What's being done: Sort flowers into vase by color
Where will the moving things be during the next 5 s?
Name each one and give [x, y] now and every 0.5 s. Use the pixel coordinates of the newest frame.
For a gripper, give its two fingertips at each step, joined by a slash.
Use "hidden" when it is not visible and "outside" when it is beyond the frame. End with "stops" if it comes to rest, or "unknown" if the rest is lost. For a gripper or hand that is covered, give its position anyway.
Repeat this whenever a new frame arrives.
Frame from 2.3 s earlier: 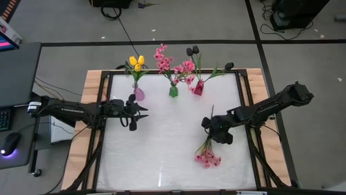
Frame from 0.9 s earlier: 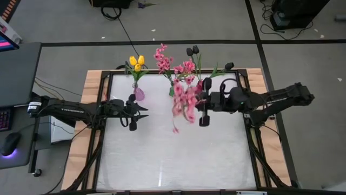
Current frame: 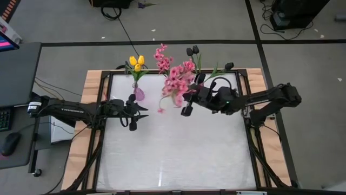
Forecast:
pink flower bunch: [176, 87] [168, 86] [165, 88] [168, 84] [172, 82] stops
robot's right gripper: [175, 85]/[175, 84] [168, 85]/[168, 84] [169, 85]/[169, 84] [169, 81]/[170, 81] [169, 79]/[169, 79] [171, 83]/[171, 82] [170, 84]/[170, 83] [169, 83]/[169, 83] [170, 82]/[170, 82] stops

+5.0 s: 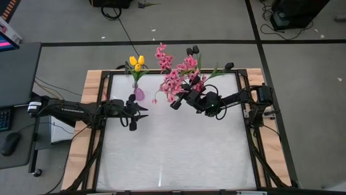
pink flower bunch: [171, 85] [171, 86] [170, 86] [169, 86] [167, 85] [166, 84] [166, 82] [167, 80] [168, 78] [169, 77] [170, 74]
pink flower bunch: [176, 65] [176, 65] [176, 65] [176, 65] [177, 65] [178, 64] [180, 64] [182, 63] [183, 63] stops
green vase: [174, 90] [174, 90] [174, 90] [174, 90] [174, 90] [176, 90] [177, 89] [179, 89] [180, 89] stops
robot's right gripper: [171, 80]/[172, 80] [171, 81]/[172, 80] [170, 81]/[170, 80] [169, 81]/[169, 81] [169, 81]/[169, 80] [169, 80]/[169, 80] [170, 79]/[170, 79] [172, 76]/[172, 76] [173, 75]/[174, 75] [174, 74]/[175, 74] [175, 72]/[175, 72]

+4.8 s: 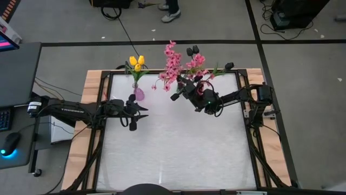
pink flower bunch: [169, 76] [170, 70] [171, 69] [173, 68] [174, 67] [175, 67] [174, 67] [175, 67] [178, 67] stops
robot's right gripper: [175, 74]/[175, 73] [176, 71]/[177, 71] [177, 71]/[177, 70] [178, 70]/[180, 69] [178, 68]/[181, 67] [178, 69]/[181, 67] [177, 69]/[180, 67] [178, 68]/[182, 65] [181, 66]/[181, 66] stops

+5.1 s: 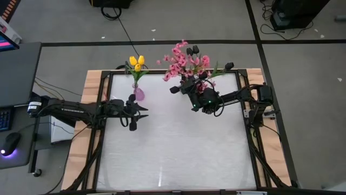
pink flower bunch: [178, 67] [178, 67] [178, 67] [179, 67] [180, 68] [182, 68] [184, 69] [185, 73] stops
pink flower bunch: [191, 64] [195, 65] [196, 66] [197, 66] [198, 67] [198, 67] [198, 68] [199, 70] stops
robot's right gripper: [181, 67]/[181, 67] [181, 69]/[181, 69] [182, 70]/[182, 70] [185, 70]/[185, 70] [184, 71]/[186, 70] [184, 72]/[188, 70] [182, 76]/[190, 73] [181, 81]/[192, 76] [180, 79]/[192, 73] [179, 77]/[192, 71] [181, 76]/[194, 71]

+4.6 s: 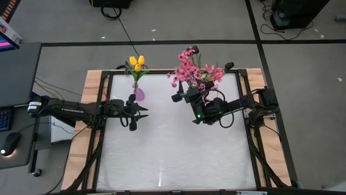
robot's right gripper: [179, 76]/[192, 71] [180, 77]/[193, 72] [181, 76]/[194, 71] [184, 73]/[196, 70] [179, 78]/[191, 72] [180, 79]/[191, 73] [178, 79]/[190, 74] [182, 75]/[193, 73] [182, 74]/[190, 73] [184, 71]/[184, 72] [184, 70]/[182, 72]

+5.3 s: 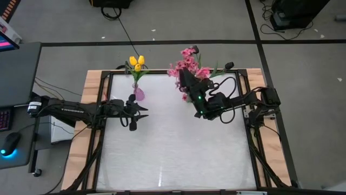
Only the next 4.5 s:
pink flower bunch: [194, 69] [198, 67] [202, 68] [201, 68] [201, 67] [200, 67] [202, 67] [203, 68] stops
robot's right gripper: [185, 67]/[180, 69] [187, 67]/[189, 67] [189, 66]/[194, 70] [186, 67]/[190, 69] [187, 65]/[192, 67] [176, 78]/[186, 71] [174, 81]/[187, 69] [172, 85]/[185, 72] [170, 91]/[181, 77] [169, 93]/[179, 77]

